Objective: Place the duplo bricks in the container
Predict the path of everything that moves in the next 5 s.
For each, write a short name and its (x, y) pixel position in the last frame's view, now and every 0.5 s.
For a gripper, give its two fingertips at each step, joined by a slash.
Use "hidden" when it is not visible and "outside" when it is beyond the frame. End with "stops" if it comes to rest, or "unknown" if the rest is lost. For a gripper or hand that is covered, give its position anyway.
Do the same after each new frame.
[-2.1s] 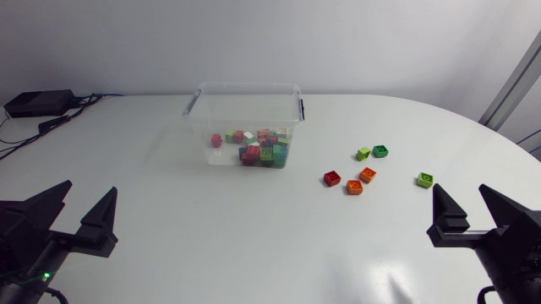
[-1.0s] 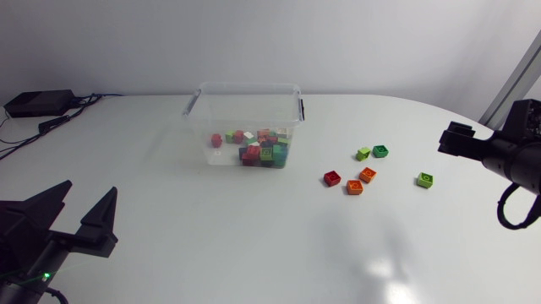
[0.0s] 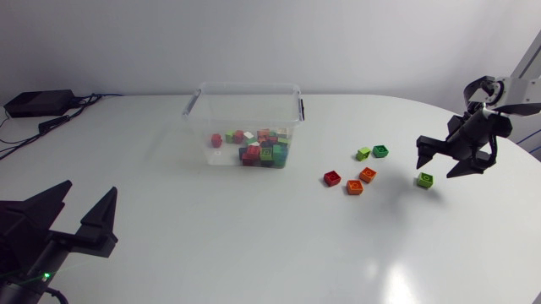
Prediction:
lime green duplo brick: (425, 180) (422, 179) (418, 177) (361, 144) (312, 101) (283, 105) (272, 138) stops
robot's right gripper: (413, 171)/(445, 180) (414, 178)/(435, 184) (409, 176)/(420, 179) (353, 144)/(364, 143) (298, 101)/(309, 100) (257, 83)/(271, 80) (338, 73)/(371, 71) (369, 145)/(396, 142) (374, 148)/(398, 146) (371, 154)/(394, 152) (371, 157)/(384, 155)

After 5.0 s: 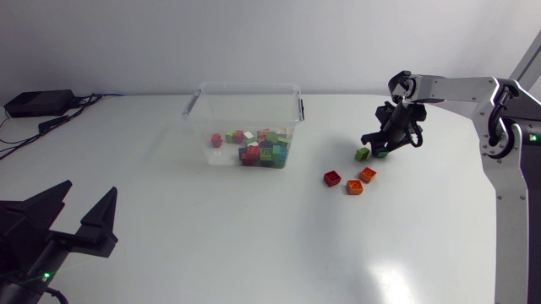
dark green duplo brick: (381, 152) (377, 133) hidden hidden hidden hidden (216, 157) stops
robot's right gripper: (371, 157)/(384, 155) (375, 157)/(384, 155) (329, 96)/(340, 91) (279, 73)/(291, 69) (253, 98)/(273, 89) (317, 73)/(348, 65) (353, 133)/(379, 124) (354, 149)/(377, 140) (355, 155)/(376, 146) (352, 163)/(369, 155) (355, 162)/(364, 158)

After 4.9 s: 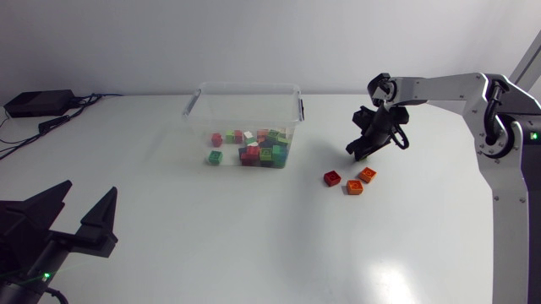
lime green duplo brick: (361, 155) hidden hidden hidden hidden (224, 149) stops
orange duplo brick: (367, 175) (367, 175) (367, 175) (367, 175) (367, 175) (367, 175) (367, 175) (367, 175) (367, 175) (367, 176) (367, 154)
robot's right gripper: (355, 162)/(365, 158) (356, 152)/(364, 148) (304, 100)/(314, 94) (266, 87)/(277, 82) (247, 107)/(267, 98) (297, 97)/(326, 84) (374, 159)/(397, 144) (366, 181)/(384, 165) (361, 186)/(376, 171) (362, 183)/(372, 173) (364, 177)/(370, 171)

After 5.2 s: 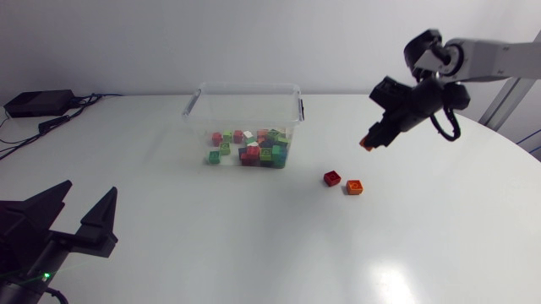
orange duplo brick: (368, 143) (313, 93) (268, 75) (239, 127) (231, 141) stops
red duplo brick: (332, 178) (332, 178) (332, 178) (332, 178) (332, 178) (332, 178) (332, 178) (332, 176) (331, 172) (307, 138) (277, 95)
robot's right gripper: (363, 149)/(369, 143) (303, 100)/(312, 94) (263, 79)/(274, 74) (252, 101)/(276, 90) (307, 115)/(336, 101) (327, 164)/(354, 152) (324, 182)/(344, 173) (325, 183)/(342, 176) (325, 181)/(335, 177) (296, 128)/(307, 123) (261, 83)/(273, 79)

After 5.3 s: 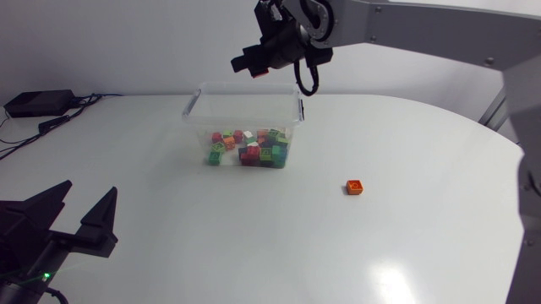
red duplo brick: (259, 70) (255, 111) (253, 144) stops
orange duplo brick: (354, 187) (354, 187) (354, 187) (354, 187) (350, 177) (342, 161) (335, 144) (308, 117) (268, 84) (266, 137) (258, 148)
robot's right gripper: (248, 71)/(260, 67) (238, 95)/(263, 86) (310, 104)/(344, 95) (345, 168)/(377, 163) (340, 187)/(366, 184) (342, 190)/(360, 188) (342, 173)/(354, 171) (292, 103)/(305, 102) (260, 83)/(272, 81) (245, 94)/(268, 89) (317, 46)/(355, 40)

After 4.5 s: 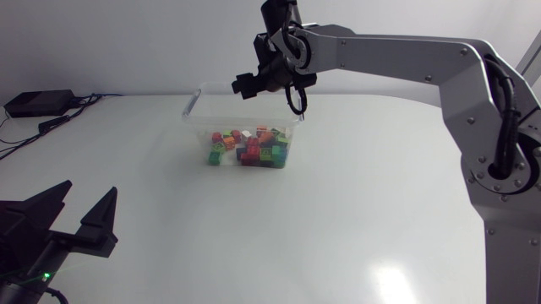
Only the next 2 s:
orange duplo brick: (266, 137) (258, 148) stops
robot's right gripper: (245, 94)/(268, 89) (317, 46)/(355, 40) (400, 67)/(450, 58) (456, 111)/(518, 102) (444, 155)/(500, 150)

